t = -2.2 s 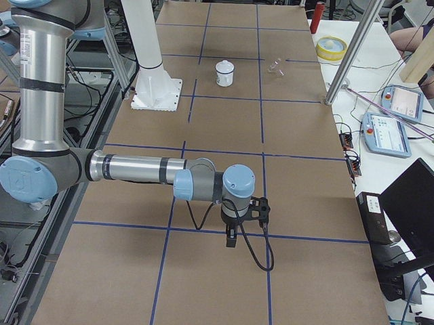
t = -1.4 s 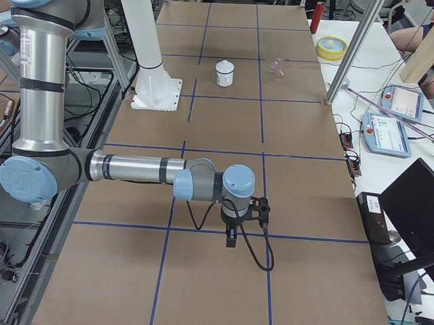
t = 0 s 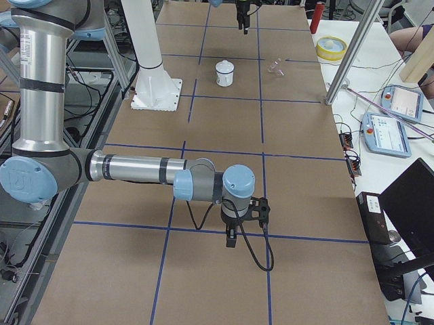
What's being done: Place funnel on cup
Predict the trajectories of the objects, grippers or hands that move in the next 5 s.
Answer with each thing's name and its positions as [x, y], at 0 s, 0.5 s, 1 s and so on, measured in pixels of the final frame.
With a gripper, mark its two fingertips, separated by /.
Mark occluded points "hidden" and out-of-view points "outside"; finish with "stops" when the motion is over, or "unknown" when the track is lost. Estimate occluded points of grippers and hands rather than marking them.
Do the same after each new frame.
white lid with knob: [224, 66] [224, 66] [224, 66] [224, 66] [224, 66] [224, 66] [225, 64] [232, 52] [234, 49] [233, 53] [232, 57]
robot's left gripper: [240, 31]/[244, 35] [226, 50]/[232, 56] [220, 58]/[226, 65] [220, 60]/[226, 67] [222, 61]/[228, 67] [224, 64]/[227, 67] [224, 63]/[227, 65] [228, 52]/[231, 54] [235, 40]/[238, 43] [232, 45]/[234, 48] [231, 54]/[232, 57]

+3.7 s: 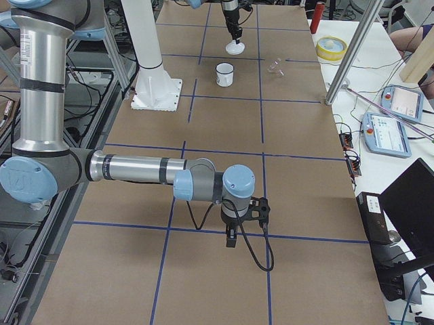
white lid with knob: [235, 47] [234, 51] [232, 55] [231, 59] stops
robot's left gripper: [233, 45]/[235, 47] [235, 41]/[237, 43] [231, 50]/[233, 53] [231, 56]/[232, 58] [230, 56]/[232, 59] [234, 45]/[240, 51] [249, 40]/[257, 44] [258, 43]/[269, 46] [269, 50]/[280, 50] [273, 49]/[284, 45] [272, 54]/[283, 48]

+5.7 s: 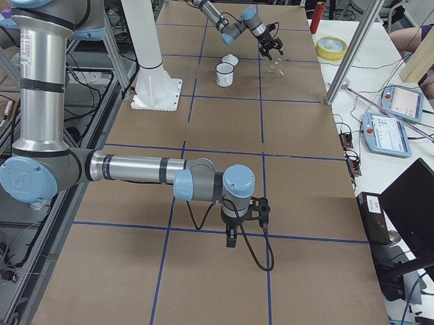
clear glass funnel: [276, 67] [276, 67] [276, 67] [277, 64] [281, 52] [255, 48] [232, 51] [222, 56] [223, 59] [223, 62] [223, 64]
robot's left gripper: [270, 62]/[280, 57] [272, 63]/[282, 59] [277, 63]/[283, 60] [283, 61]/[283, 60] [285, 48]/[286, 48] [264, 42]/[265, 42] [236, 55]/[236, 55] [228, 60]/[229, 60] [231, 63]/[231, 64] [231, 67]/[231, 67] [229, 68]/[230, 69]

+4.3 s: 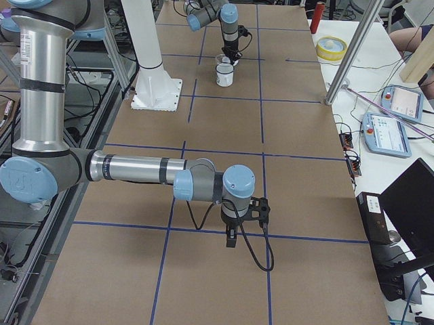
robot's left gripper: [231, 66]/[231, 66] [229, 68]/[230, 68] [228, 68]/[231, 69] [227, 64]/[236, 68] [241, 41]/[248, 45] [254, 16]/[258, 22] outside/[263, 3] outside outside outside outside

